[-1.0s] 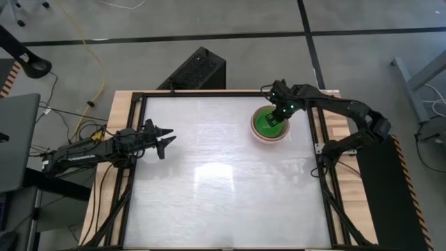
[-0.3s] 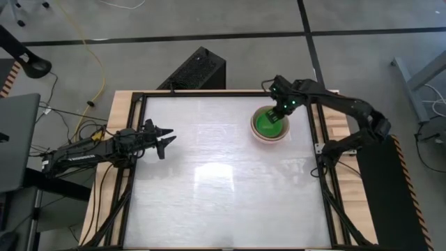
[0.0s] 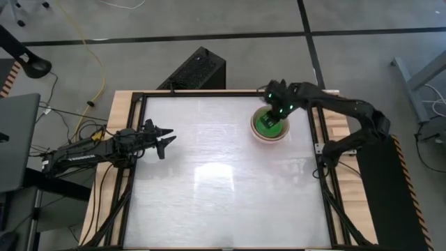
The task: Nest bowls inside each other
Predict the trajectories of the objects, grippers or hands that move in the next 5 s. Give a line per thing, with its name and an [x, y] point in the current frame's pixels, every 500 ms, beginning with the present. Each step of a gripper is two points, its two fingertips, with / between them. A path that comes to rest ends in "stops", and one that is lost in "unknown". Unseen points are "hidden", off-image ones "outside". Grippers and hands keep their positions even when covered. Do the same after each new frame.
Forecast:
right gripper: [261, 120]/[268, 128] [248, 156]/[250, 161] [242, 155]/[242, 157] [266, 152]/[266, 153] [272, 151]/[272, 152] stops

